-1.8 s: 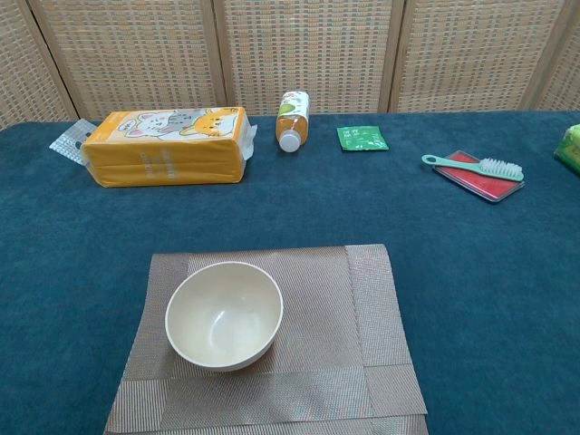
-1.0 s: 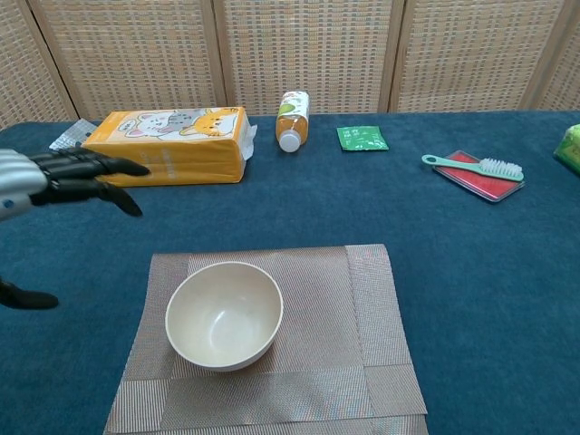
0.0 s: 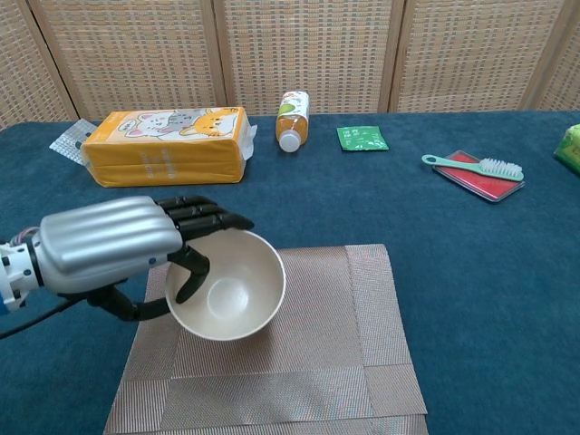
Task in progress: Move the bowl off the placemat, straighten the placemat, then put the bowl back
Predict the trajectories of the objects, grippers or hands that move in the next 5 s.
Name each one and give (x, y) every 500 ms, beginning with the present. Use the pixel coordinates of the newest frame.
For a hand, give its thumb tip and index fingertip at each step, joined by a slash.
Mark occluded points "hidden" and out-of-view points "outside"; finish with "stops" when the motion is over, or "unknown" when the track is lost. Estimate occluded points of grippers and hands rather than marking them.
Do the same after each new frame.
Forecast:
cream bowl: (226, 285) (111, 229) (15, 188) (5, 199) (17, 204) stops
grey woven placemat: (269, 339) (269, 339) (269, 339) (269, 339) (269, 339) (269, 339) (269, 339) (269, 339) (271, 338) (282, 333) (283, 332)
left robot hand: (172, 304)/(179, 300) outside outside outside (67, 320)/(123, 259) (99, 409)/(159, 356) (94, 430)/(154, 379) (106, 430)/(162, 380) (115, 432)/(174, 387) (140, 413)/(179, 390) (148, 406)/(178, 394)

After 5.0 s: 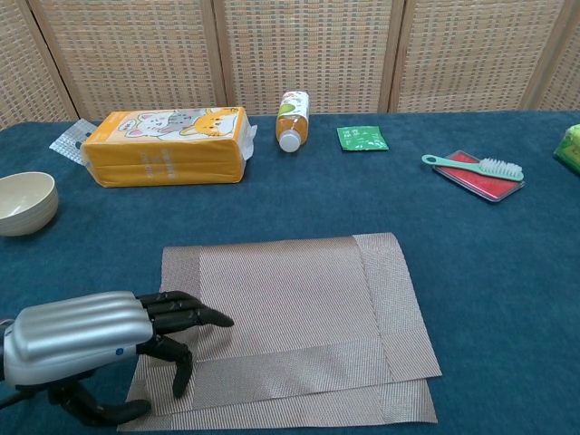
grey woven placemat: (283, 332) (283, 332) (285, 327) (276, 307) (272, 251) (227, 256) (218, 256) (218, 256) (218, 256) (218, 256) (213, 250)
left robot hand: (148, 406)/(178, 394) (157, 397)/(169, 398) (163, 386)/(169, 388) (192, 209)/(197, 207) (147, 98)/(151, 88) (77, 126)/(77, 46) outside outside outside outside outside
right robot hand: outside outside outside outside outside outside (578, 240)/(529, 158) (470, 301)/(376, 218) (394, 334)/(289, 265) (376, 340)/(274, 278) (351, 319)/(266, 267)

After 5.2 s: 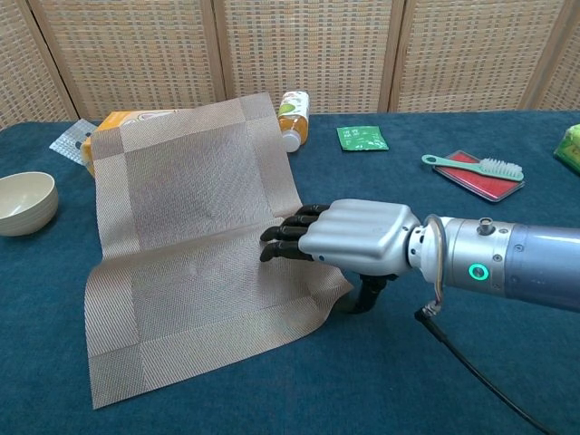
grey woven placemat: (209, 246) (211, 246) (224, 255) (282, 278) (393, 280) (383, 270) stops
left robot hand: outside outside outside outside outside outside outside (76, 238)/(145, 142) (151, 272)/(231, 214) (197, 285)/(273, 240) (209, 288)/(289, 249)
right robot hand: (337, 306)/(262, 259) (340, 301)/(309, 286) (361, 292)/(355, 291) (453, 276)/(448, 277) (526, 194)/(515, 193) (477, 131)/(403, 129) (561, 117)/(490, 32) outside outside outside outside

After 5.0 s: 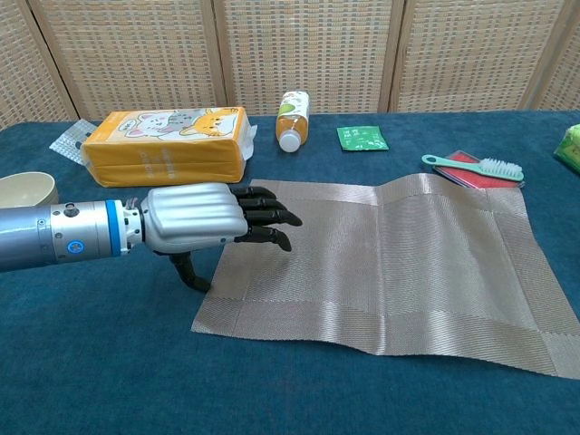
grey woven placemat: (387, 269) (388, 269) (411, 266) (417, 266) (422, 266) (424, 266) (425, 266) (425, 267) (419, 270) (393, 284) (345, 303)
left robot hand: (209, 288)/(289, 249) (212, 288)/(285, 253) (237, 269)/(291, 247) (245, 270)/(293, 253) (250, 277)/(292, 262) (255, 274)/(284, 270) (259, 270)/(269, 274) (261, 268)/(266, 270) (254, 269)/(260, 272) (217, 289)/(224, 292) (157, 314)/(165, 317)

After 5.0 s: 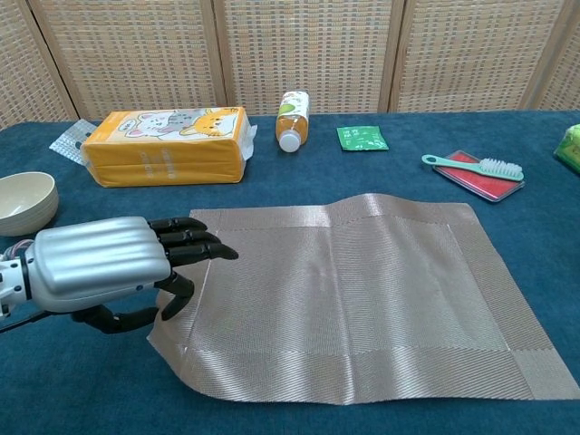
cream bowl: (17, 204) (17, 204) (17, 204) (17, 204) (17, 204) (18, 204) (25, 195) (66, 182) (189, 216) (262, 269) (264, 279)
grey woven placemat: (345, 303) (315, 312) (299, 317) stops
left robot hand: (157, 314)/(165, 317) (121, 329)/(129, 334) (70, 334)/(146, 276) (10, 249)/(87, 142) outside (0, 230)/(2, 198) (2, 215)/(3, 204) (35, 211)/(36, 199) (150, 244)/(153, 236) (207, 299)/(247, 250) (199, 316)/(279, 217)

